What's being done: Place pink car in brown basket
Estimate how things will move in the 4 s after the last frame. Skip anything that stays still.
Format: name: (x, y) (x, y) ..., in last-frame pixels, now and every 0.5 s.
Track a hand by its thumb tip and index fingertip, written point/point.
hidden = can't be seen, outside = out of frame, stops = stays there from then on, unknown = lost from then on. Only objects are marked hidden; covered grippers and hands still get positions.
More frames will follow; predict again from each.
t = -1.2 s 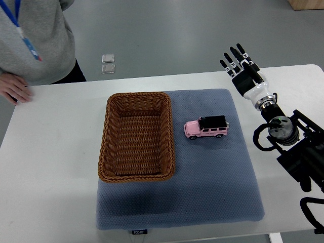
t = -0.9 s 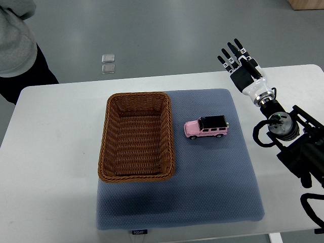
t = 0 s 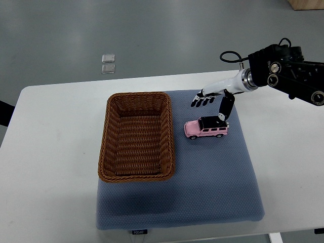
pink toy car: (207, 128) (207, 129) (208, 130) (220, 98) (173, 96) (144, 118) (145, 126) (142, 127) (140, 128)
five-fingered robot hand: (221, 120)/(192, 105) (219, 127)/(194, 114) (217, 134)/(196, 122) (229, 101)/(208, 89) (183, 97)/(161, 85) (152, 121)/(133, 108) (155, 129)/(137, 112) (148, 91)/(138, 65) (227, 59)/(221, 39)

